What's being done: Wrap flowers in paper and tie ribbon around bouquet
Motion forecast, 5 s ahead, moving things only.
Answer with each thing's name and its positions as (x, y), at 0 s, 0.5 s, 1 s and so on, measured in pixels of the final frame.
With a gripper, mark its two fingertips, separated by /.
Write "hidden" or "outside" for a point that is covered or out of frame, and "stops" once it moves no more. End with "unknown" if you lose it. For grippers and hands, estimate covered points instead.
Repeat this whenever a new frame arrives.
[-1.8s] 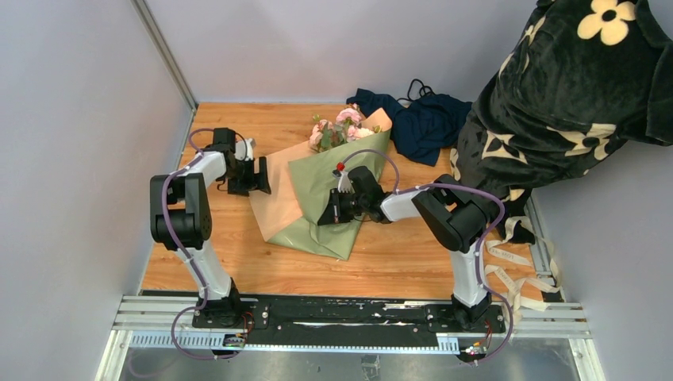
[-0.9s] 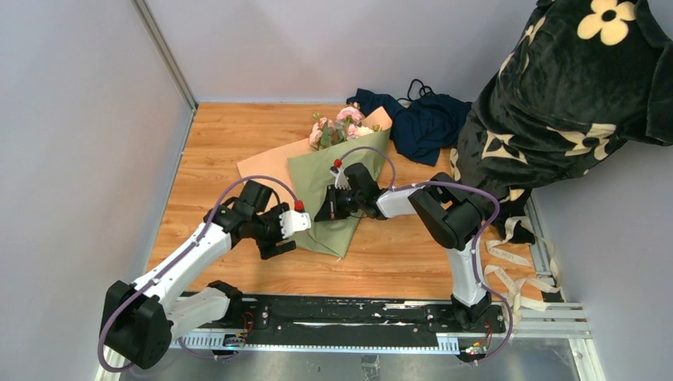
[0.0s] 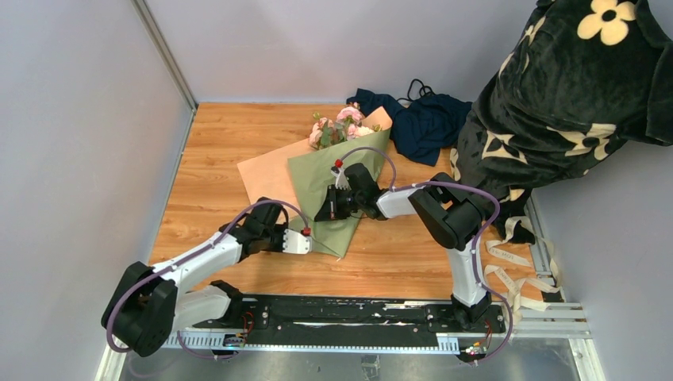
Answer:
pink flower bunch: (340, 128) (349, 126) (357, 123) (359, 123) (359, 123) (359, 123) (359, 123) (367, 124) stops
green and peach wrapping paper: (316, 190) (334, 185) (345, 181) (348, 177) (348, 177) (348, 177) (348, 177) (361, 188) stops
robot's left gripper: (273, 235)/(273, 235) (296, 211)/(296, 211) (324, 220)/(324, 220) (329, 236)/(329, 236) (330, 240)/(330, 240) (330, 241)/(330, 241) (331, 241)/(331, 241) (354, 217)/(347, 246) (343, 213)/(343, 221) (354, 231)/(353, 244) (354, 232)/(353, 244)
robot's right gripper: (316, 219)/(316, 219) (314, 216)/(314, 216) (315, 215)/(315, 215) (334, 209)/(334, 209) (365, 189)/(378, 191) (358, 177)/(376, 178) (356, 175)/(359, 175) (378, 181)/(378, 181) (378, 180)/(378, 180) (378, 176)/(381, 177) (397, 173)/(411, 175)

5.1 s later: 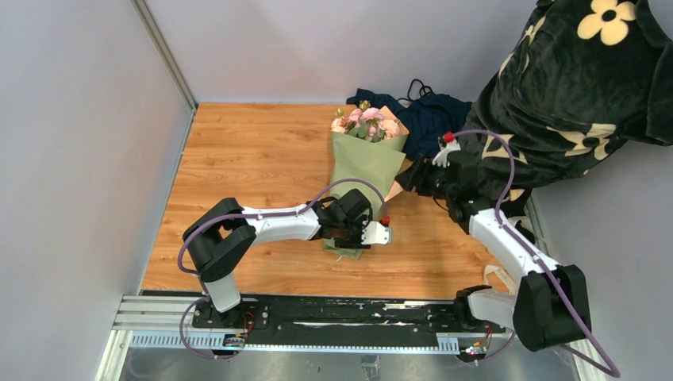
robot's left gripper: (354, 232)/(353, 244) (354, 231)/(353, 244) (354, 230)/(353, 247) (343, 209)/(344, 220) (345, 242)/(343, 252) (354, 237)/(352, 248) (346, 210)/(348, 216) (324, 167)/(329, 174) (353, 219)/(353, 244) (357, 228)/(357, 238) (359, 245)/(359, 245)
robot's right gripper: (396, 177)/(410, 180) (373, 198)/(384, 203) (371, 197)/(371, 197) (373, 196)/(373, 196) (374, 199)/(374, 199) (376, 196)/(376, 196) (376, 194)/(376, 194) (376, 192)/(376, 192) (375, 192)/(375, 192) (375, 190)/(375, 190) (385, 187)/(393, 189)

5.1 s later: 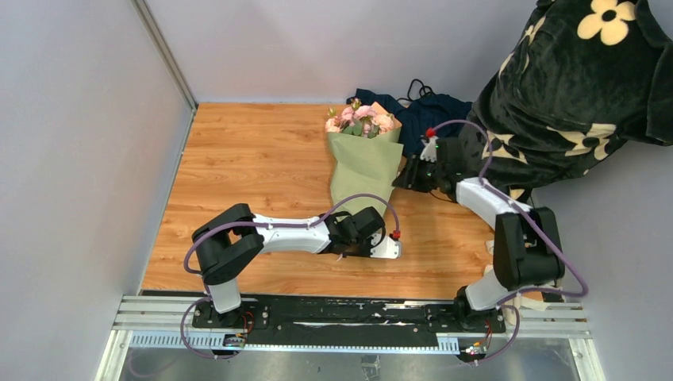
pink flower bunch: (360, 120) (360, 120) (345, 125) (330, 130) (330, 130) (331, 131) (331, 131) (333, 130) (335, 129) stops
green and peach wrapping paper: (362, 184) (362, 184) (356, 188) stops
robot's left gripper: (359, 245)/(359, 245) (359, 245)/(359, 245) (362, 248)/(362, 248) (366, 259)/(366, 259) (368, 258)/(368, 259) (369, 258)/(365, 270) (356, 226)/(355, 231) (320, 187)/(323, 191) (295, 147)/(302, 152) (335, 169)/(342, 177) (334, 179)/(341, 186)
robot's right gripper: (393, 184)/(402, 185) (388, 198)/(395, 202) (375, 200)/(375, 200) (370, 200)/(371, 201) (397, 183)/(402, 184) (366, 211)/(366, 211) (367, 208)/(367, 208) (366, 207)/(366, 207) (365, 206)/(365, 206) (366, 206)/(366, 206) (350, 214)/(354, 208)

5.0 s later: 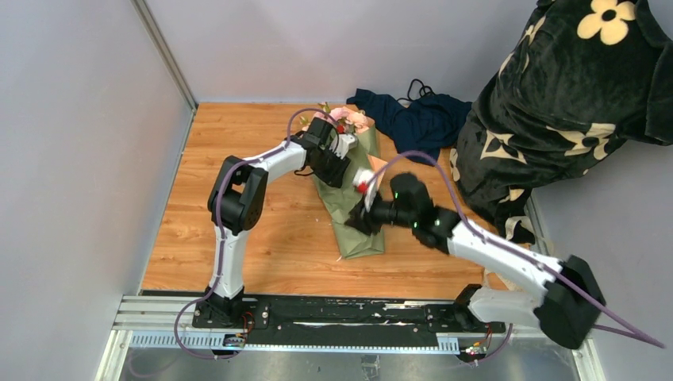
green and peach wrapping paper: (353, 192) (355, 192) (356, 193) (356, 196) (357, 198) (364, 198) (371, 197) (377, 197) stops
cream ribbon: (522, 268) (522, 268) (522, 268) (522, 268) (522, 268) (522, 268) (522, 268) (522, 268) (521, 269) (517, 269) (505, 267)
robot's left gripper: (334, 179)/(341, 186) (334, 181)/(342, 188) (334, 178)/(342, 185) (335, 179)/(343, 187) (337, 180)/(345, 191) (352, 173)/(362, 186) (375, 174)/(385, 188) (381, 176)/(390, 190) stops
robot's right gripper: (344, 224)/(348, 215) (357, 257)/(351, 247) (355, 253)/(355, 253) (357, 279)/(352, 272) (370, 192)/(384, 184) (378, 192)/(384, 193) (384, 200)/(387, 201) (436, 192)/(451, 196) (508, 227)/(519, 240) (511, 221)/(520, 233) (531, 214)/(531, 214)

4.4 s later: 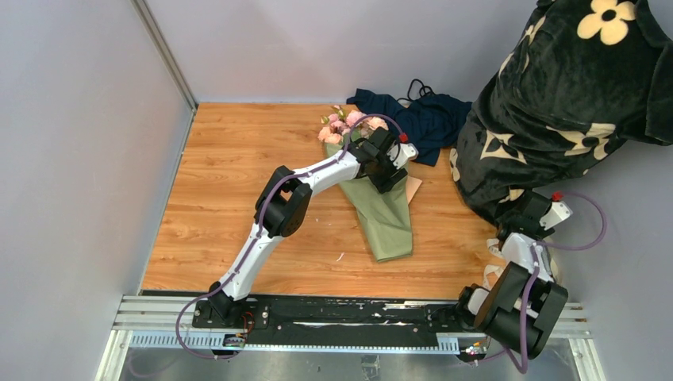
cream ribbon: (519, 269) (508, 267) (496, 265) (485, 262) stops
robot's left gripper: (382, 177)/(391, 191) (382, 177)/(391, 191) (382, 177)/(390, 191) (382, 178)/(390, 192) (382, 178)/(391, 192) (379, 177)/(389, 191) (382, 176)/(390, 190) (415, 222)/(421, 244) (405, 219)/(416, 240) (409, 212)/(429, 226) (416, 219)/(420, 222)
robot's right gripper: (512, 222)/(523, 237) (527, 218)/(527, 218) (437, 200)/(438, 200) (412, 210)/(431, 211) (397, 201)/(413, 205) (390, 198)/(392, 199) (388, 199)/(388, 199) (390, 191)/(390, 191) (393, 190)/(393, 190) stops

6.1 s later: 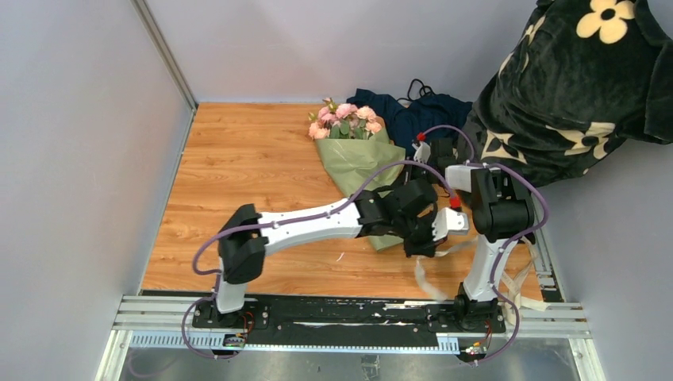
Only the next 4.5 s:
pink flower bunch: (344, 122) (343, 121) (337, 119) (333, 128) (324, 140) stops
green and peach wrapping paper: (368, 185) (367, 184) (359, 179) (346, 192) (329, 209) stops
cream ribbon: (480, 270) (417, 271) (386, 269) (364, 252) (350, 249) (350, 252) stops
robot's left gripper: (433, 254)/(433, 254) (308, 251)/(308, 251) (264, 251)/(264, 251) (254, 193)/(254, 193) (231, 166)/(231, 166) (243, 166)/(265, 184) (321, 215)/(329, 225) (327, 216)/(338, 225) stops
robot's right gripper: (390, 188)/(390, 188) (389, 188)/(389, 188) (380, 179)/(380, 179) (366, 194)/(366, 194) (344, 220)/(344, 220) (341, 222)/(341, 222) (340, 222)/(340, 222) (342, 219)/(347, 220) (387, 239)/(401, 239) (396, 278)/(415, 273)

